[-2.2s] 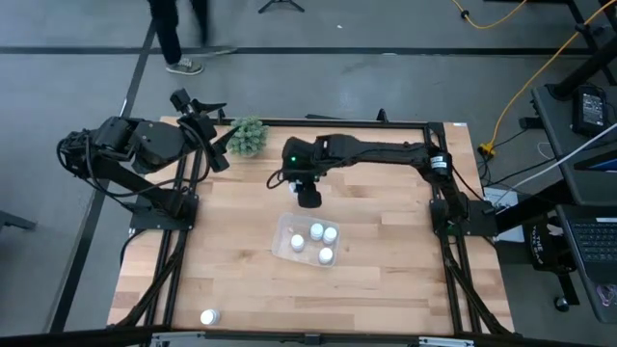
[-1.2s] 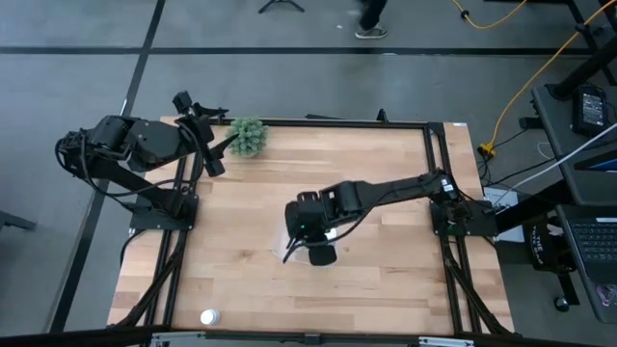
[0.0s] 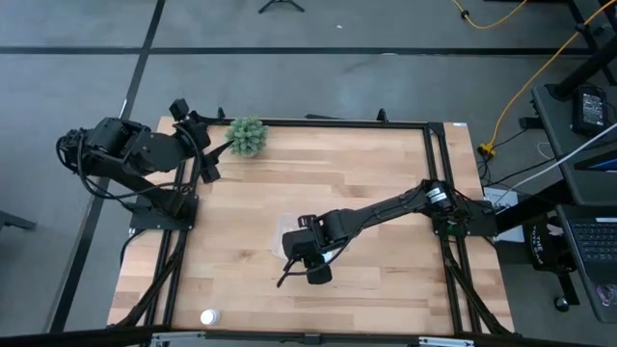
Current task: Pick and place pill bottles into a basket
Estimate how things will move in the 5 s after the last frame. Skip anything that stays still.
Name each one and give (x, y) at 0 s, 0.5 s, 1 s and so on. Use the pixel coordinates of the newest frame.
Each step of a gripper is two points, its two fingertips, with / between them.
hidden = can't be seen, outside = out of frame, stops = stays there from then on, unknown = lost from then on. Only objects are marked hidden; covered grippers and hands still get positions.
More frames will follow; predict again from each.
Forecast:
robot's left gripper: (225, 121)/(234, 141) (226, 125)/(235, 144) (227, 125)/(235, 144) (230, 147)/(234, 167) (202, 270)/(196, 285) (192, 314)/(188, 336) (197, 310)/(196, 339) (208, 301)/(207, 330) (211, 299)/(211, 327) (212, 306)/(211, 324) (213, 308)/(212, 320)
robot's right gripper: (305, 261)/(303, 250) (307, 262)/(306, 252) (306, 265)/(306, 249) (316, 238)/(316, 215) (348, 182)/(358, 162) (337, 183)/(347, 164) (330, 199)/(337, 179) stops

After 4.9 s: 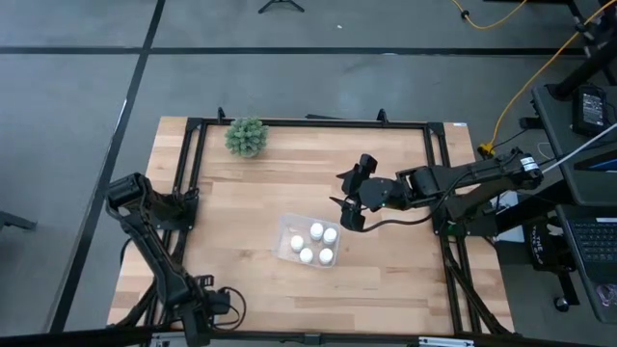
white pill bottle: (210, 317) hidden hidden hidden (292, 226) (292, 229) stops
robot's left gripper: (212, 311)/(211, 323) (223, 269)/(220, 281) (253, 219)/(250, 230) (292, 217)/(289, 228) (294, 219)/(289, 229) (295, 223)/(290, 233) (290, 227)/(285, 236) (293, 224)/(289, 234) (292, 227)/(288, 236) (293, 226)/(288, 239) (296, 222)/(291, 235)
robot's right gripper: (330, 198)/(337, 178) (330, 198)/(337, 178) (332, 197)/(337, 176) (340, 191)/(347, 172) stops

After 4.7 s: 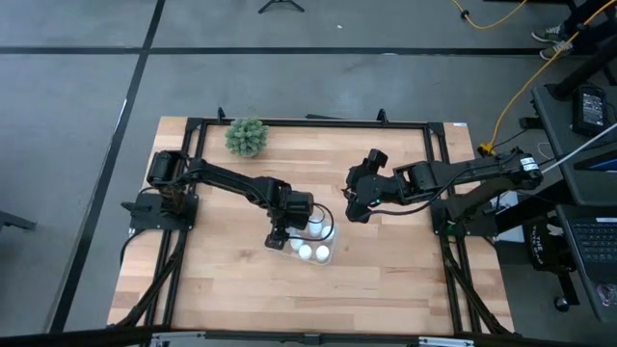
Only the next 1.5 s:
robot's left gripper: (292, 226)/(288, 239) (295, 214)/(290, 229) (261, 154)/(260, 174) (225, 135)/(230, 153)
robot's right gripper: (343, 190)/(350, 171) (346, 189)/(352, 169) (390, 163)/(396, 141) (406, 175)/(409, 158)

